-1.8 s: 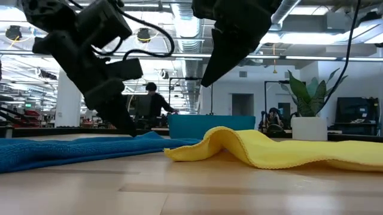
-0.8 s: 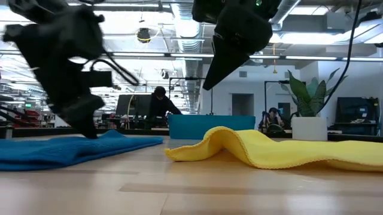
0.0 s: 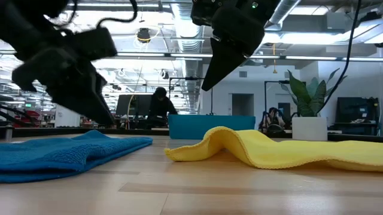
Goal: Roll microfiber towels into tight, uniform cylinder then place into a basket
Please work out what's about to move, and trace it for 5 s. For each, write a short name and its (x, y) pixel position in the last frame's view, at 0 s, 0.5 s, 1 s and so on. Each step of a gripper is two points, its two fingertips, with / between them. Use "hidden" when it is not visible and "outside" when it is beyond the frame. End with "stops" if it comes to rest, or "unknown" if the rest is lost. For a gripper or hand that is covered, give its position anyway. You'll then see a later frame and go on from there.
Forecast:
blue microfiber towel: (54, 155) (77, 149) (87, 146) stops
robot's left gripper: (114, 127)/(112, 128) (128, 142)/(128, 144) (132, 130)/(131, 131) (115, 72)/(111, 71) (92, 78)/(84, 79) (37, 119)/(23, 121) (32, 135)/(9, 139) (49, 131)/(10, 136) (52, 150)/(18, 163) (48, 155)/(22, 167) (42, 158)/(31, 163)
robot's right gripper: (204, 88)/(204, 88) (205, 86)/(205, 86) (206, 83)/(206, 83) (191, 47)/(189, 49) (186, 55)/(183, 55) (173, 48)/(170, 50) (170, 41)/(165, 47) (147, 88)/(143, 84) (139, 123)/(134, 117) (140, 157)/(136, 148) (142, 155)/(141, 152)

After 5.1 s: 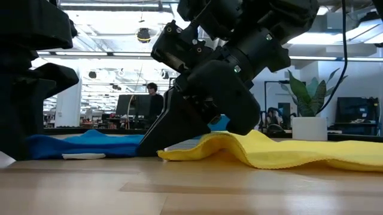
blue microfiber towel: (86, 146) (92, 141) (92, 141) (87, 140) (87, 138) (91, 138) (97, 140) (101, 142) (102, 143) (105, 144) (108, 146)
robot's left gripper: (42, 158)/(33, 163) (4, 144)/outside (8, 135)/outside (30, 127)/outside (62, 118)/(20, 121) (84, 103)/(53, 106) (80, 90)/(32, 88) (84, 131)/(58, 137) (83, 137)/(62, 144) (101, 106)/(81, 110) (93, 134)/(85, 138)
robot's right gripper: (143, 155)/(143, 154) (153, 123)/(153, 123) (148, 121)/(147, 121) (144, 119)/(144, 120) (144, 121)/(144, 121) (149, 128)/(150, 128) (149, 128)/(150, 128) (153, 132)/(154, 133) (153, 132)/(154, 133) (154, 132)/(154, 133) (156, 135)/(157, 136)

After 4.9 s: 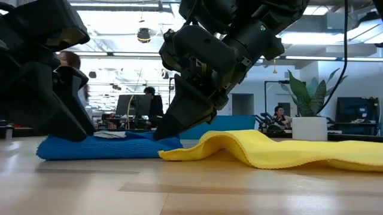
robot's left gripper: (94, 134)/(83, 138) (92, 136)/(89, 138) (93, 126)/(88, 128) (91, 149)/(86, 151) (89, 150)/(84, 152) (90, 149)/(86, 150) (91, 148)/(87, 150) (91, 148)/(87, 150) (93, 148)/(83, 153) (104, 135)/(86, 145) (103, 119)/(82, 127)
robot's right gripper: (156, 135)/(157, 136) (157, 135)/(157, 136) (157, 135)/(157, 136) (157, 136)/(157, 136) (157, 132)/(161, 136) (190, 78)/(185, 86) (159, 126)/(152, 115) (161, 154)/(154, 140) (163, 164)/(161, 157) (163, 162)/(163, 161) (163, 162)/(163, 162)

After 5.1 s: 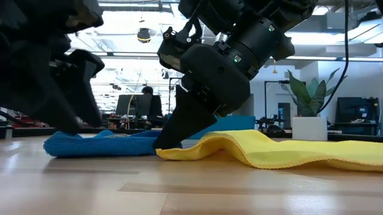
blue microfiber towel: (111, 144) (110, 145) (110, 146) (111, 145) (111, 140) (112, 139) (115, 140) (120, 143) (125, 143) (129, 141) (129, 140)
yellow microfiber towel: (274, 151) (277, 150) (281, 150) (281, 149) (276, 147) stops
robot's left gripper: (98, 125)/(76, 133) (88, 150)/(71, 157) (57, 154)/(56, 154) outside outside (61, 144)/(61, 144) (95, 126)/(95, 126) (98, 142)/(98, 142) (95, 148)/(95, 148) stops
robot's right gripper: (163, 162)/(163, 162) (163, 162)/(163, 162) (167, 158)/(166, 159) (167, 140)/(168, 142) (156, 134)/(157, 136) (155, 133)/(155, 134) (156, 136)/(157, 138) (158, 142)/(159, 144) (156, 132)/(164, 146) (170, 78)/(170, 90) (156, 103)/(152, 100)

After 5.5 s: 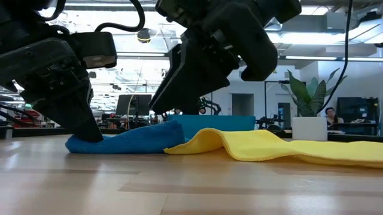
blue microfiber towel: (129, 140) (129, 141) (126, 143) (125, 143) (128, 142) (128, 142) (125, 143) (123, 143) (118, 143) (117, 140) (121, 138)
robot's left gripper: (99, 148)/(99, 148) (99, 148)/(99, 148) (99, 149)/(99, 149) (97, 149)/(97, 149) (96, 150)/(96, 150) (95, 150)/(95, 150) (95, 150)/(94, 151) (95, 150)/(92, 152) (84, 123)/(80, 122) (73, 88)/(65, 87) (84, 108)/(75, 109)
robot's right gripper: (156, 109)/(152, 105) (156, 110)/(154, 107) (155, 145)/(153, 139) (161, 147)/(160, 140) (159, 119)/(158, 115) (160, 131)/(159, 126) (160, 158)/(161, 151) (162, 161)/(162, 156) (154, 150)/(154, 150) (152, 134)/(154, 136) (152, 127)/(153, 129)

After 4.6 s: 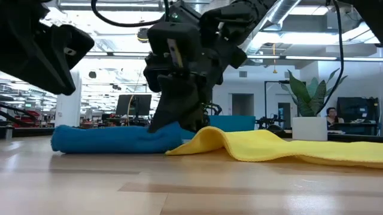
blue microfiber towel: (117, 139) (121, 138) (123, 138) (127, 138) (127, 138) (127, 137) (127, 137) (126, 139) (123, 141) (121, 139) (121, 137)
robot's left gripper: (71, 91)/(63, 90) (89, 115)/(77, 118) (101, 125)/(88, 130) (97, 141)/(91, 143) (92, 145)/(92, 145) (90, 146)/(90, 146) (90, 146)/(90, 146) (93, 144)/(93, 144) (85, 147)/(84, 146) (101, 139)/(100, 139) (96, 109)/(92, 105)
robot's right gripper: (151, 131)/(152, 133) (153, 129)/(154, 131) (153, 130)/(155, 132) (153, 129)/(155, 132) (152, 117)/(160, 135) (167, 97)/(173, 120) (181, 64)/(179, 76) (149, 119)/(147, 116) (153, 132)/(155, 130) (157, 141)/(161, 141) (159, 144)/(163, 144)

